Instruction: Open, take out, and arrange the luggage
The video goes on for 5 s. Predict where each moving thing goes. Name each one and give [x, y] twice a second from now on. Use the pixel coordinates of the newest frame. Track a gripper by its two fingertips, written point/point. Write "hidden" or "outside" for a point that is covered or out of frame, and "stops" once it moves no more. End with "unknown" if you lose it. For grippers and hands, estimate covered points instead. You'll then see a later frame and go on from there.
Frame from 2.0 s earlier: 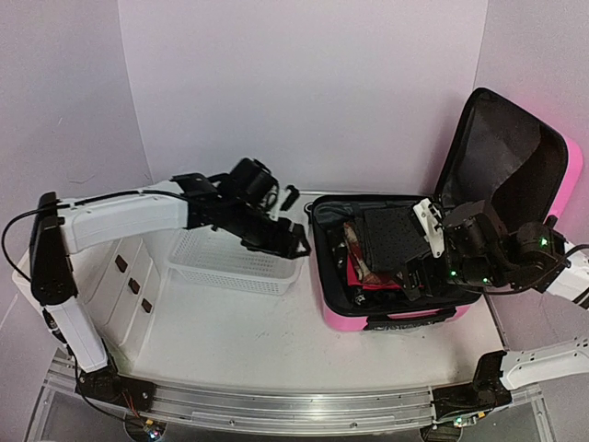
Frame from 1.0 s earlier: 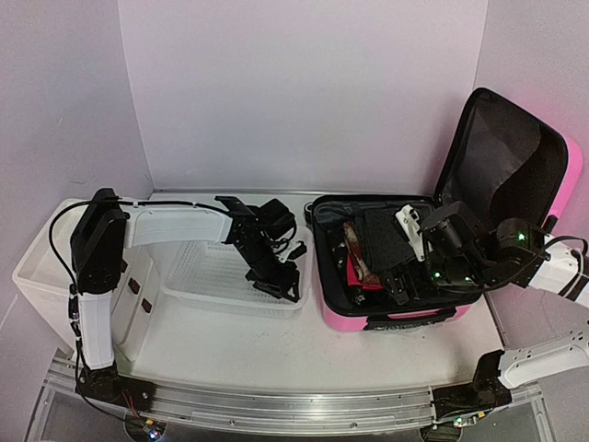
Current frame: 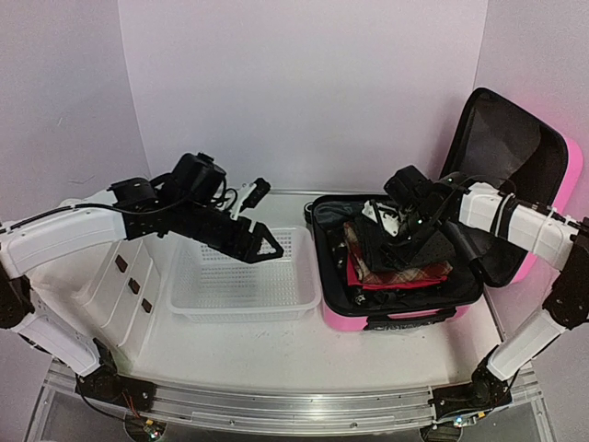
dark grey dotted cloth: [403, 239] [403, 239] [403, 239] [403, 238] [403, 237] [401, 236] [400, 236] [399, 236] [399, 236] [398, 236] [364, 242]
robot's left gripper: [261, 248]/[282, 254] [240, 254]/[260, 263] [235, 257]/[255, 265] [235, 259]/[256, 265] [235, 261]/[262, 257] [285, 257]/[310, 225] [349, 258]/[369, 226] [365, 262]/[377, 241] [356, 255]/[372, 230] [367, 257]/[375, 246] [353, 247]/[355, 245]
robot's right gripper: [384, 264]/[400, 245] [376, 274]/[382, 255] [372, 270]/[378, 254] [369, 267]/[375, 250] [376, 249]/[378, 246] [379, 249]/[380, 247] [379, 250]/[381, 248] [378, 253]/[380, 250] [379, 253]/[380, 251] [379, 254]/[380, 252] [396, 246]/[425, 226]

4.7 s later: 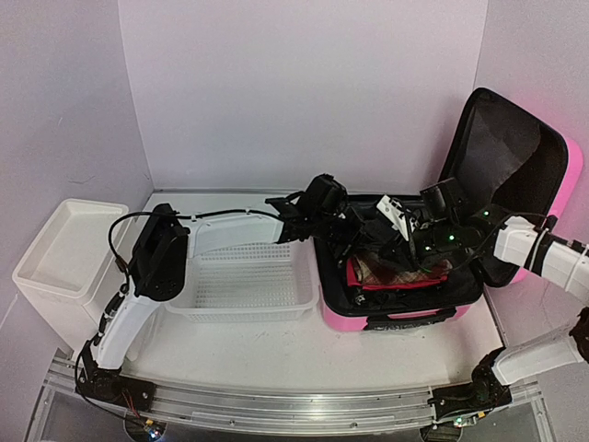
dark grey dotted cloth: [398, 236] [332, 249] [282, 261] [261, 272] [251, 278] stops
robot's left gripper: [374, 244]/[375, 243] [322, 245]/[325, 244] [247, 252]/[249, 251] [235, 275]/[237, 275] [223, 279]/[230, 280] [200, 239]/[221, 240] [225, 244]/[239, 240] [227, 243]/[241, 238] [250, 246]/[266, 235] [287, 230]/[304, 208] [291, 232]/[308, 207]
robot's right gripper: [381, 254]/[384, 249] [416, 237]/[449, 221] [414, 239]/[447, 226] [415, 242]/[447, 229] [411, 247]/[444, 234] [367, 297]/[383, 264] [362, 284]/[372, 256] [361, 284]/[369, 263] [368, 264]/[371, 257] [367, 268]/[373, 258] [365, 272]/[374, 258]

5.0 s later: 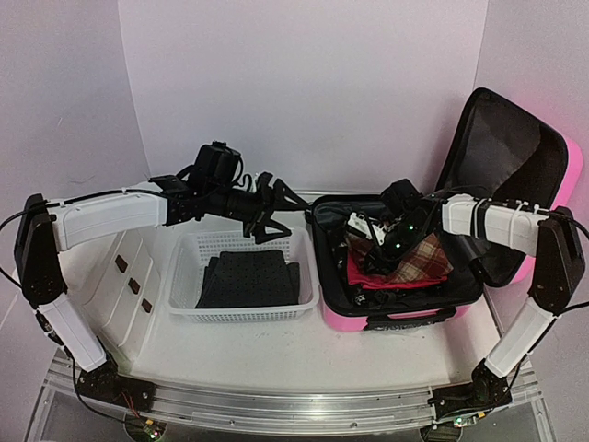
red-brown plaid cloth: [398, 249] [398, 247] [399, 246] [399, 246] [400, 247] [390, 248] [337, 254] [289, 262] [262, 270] [251, 273] [247, 275]
robot's left gripper: [291, 232]/[308, 207] [310, 245]/[324, 216] [360, 250]/[372, 219] [376, 264]/[387, 236] [383, 241]/[384, 238] [368, 241]/[370, 240] [316, 244]/[318, 243] [258, 254]/[260, 253] [236, 271]/[238, 270] [221, 271]/[227, 270] [182, 247]/[202, 245]
robot's right gripper: [366, 271]/[375, 257] [371, 256]/[372, 255] [376, 251]/[377, 250] [377, 248]/[378, 246] [382, 251]/[383, 249] [415, 240]/[441, 227] [423, 242]/[447, 232] [420, 242]/[443, 234] [418, 244]/[441, 236] [411, 250]/[432, 242] [370, 275]/[388, 255]

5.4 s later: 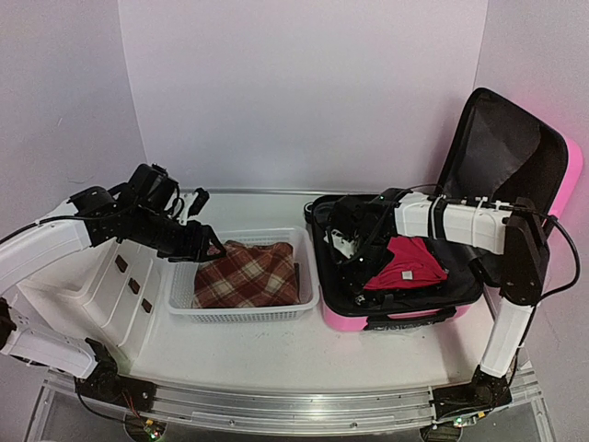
robot's left gripper: [205, 254]/[224, 253] [215, 256]/[234, 255] [229, 253]/[248, 252] [236, 248]/[254, 246] [237, 249]/[256, 247] [237, 249]/[256, 247] [238, 250]/[257, 247] [239, 248]/[257, 245] [243, 245]/[261, 241] [244, 244]/[262, 241] [251, 241]/[269, 233]
robot's right gripper: [350, 290]/[372, 268] [350, 293]/[370, 272] [362, 278]/[386, 259] [357, 288]/[380, 268] [364, 288]/[376, 275] [365, 286]/[374, 276] [365, 287]/[379, 272] [366, 285]/[379, 271] [370, 282]/[382, 269] [363, 283]/[374, 271] [367, 278]/[367, 277]

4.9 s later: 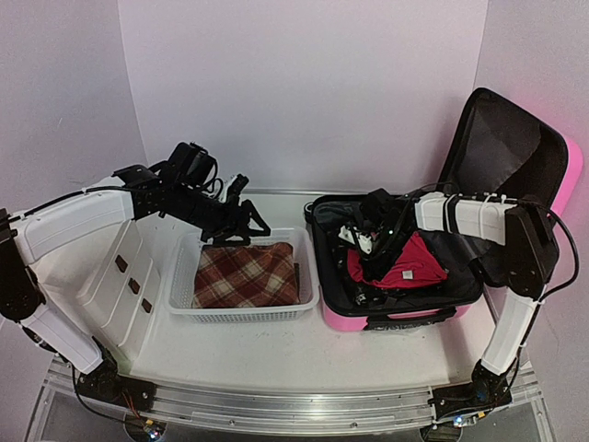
red folded shirt: [395, 260] [397, 258] [397, 258] [398, 259] [391, 262] [362, 265] [314, 268] [263, 270] [251, 273] [247, 274] [246, 274]
robot's left gripper: [251, 241]/[269, 233] [303, 240]/[322, 212] [358, 268]/[374, 237] [373, 267]/[383, 245] [371, 258]/[372, 257] [351, 245]/[352, 244] [292, 259]/[293, 258] [241, 260]/[243, 260] [221, 279]/[223, 280] [188, 265]/[207, 268] [220, 246]/[240, 245]
robot's right gripper: [367, 278]/[367, 277] [372, 265]/[372, 264] [375, 260]/[376, 259] [375, 258]/[376, 258] [379, 258]/[391, 249] [403, 244]/[422, 235] [402, 250]/[419, 242] [397, 249]/[413, 243] [393, 251]/[409, 245] [386, 265]/[404, 254] [347, 291]/[372, 269]

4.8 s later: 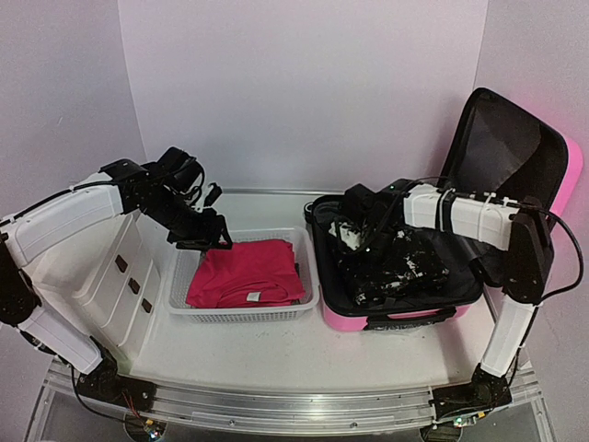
black garment with white splotches: [387, 264] [387, 264] [392, 260] [393, 254] [389, 252] [373, 252] [352, 253] [331, 253] [297, 259] [279, 259] [257, 262]
robot's left gripper: [210, 247]/[231, 247] [224, 245]/[244, 243] [226, 247]/[245, 245] [246, 241]/[265, 228] [317, 244]/[332, 212] [345, 251]/[359, 226] [352, 240]/[354, 238] [321, 220]/[323, 218] [270, 227]/[272, 226] [241, 229]/[243, 228] [215, 238]/[217, 237]
robot's right gripper: [352, 285]/[374, 266] [345, 291]/[371, 270] [362, 266]/[365, 263] [368, 258]/[371, 257] [367, 251]/[369, 250] [370, 257]/[372, 255] [363, 256]/[380, 243] [380, 221]/[410, 207] [379, 230]/[409, 217] [387, 234]/[418, 220] [385, 237]/[416, 222]

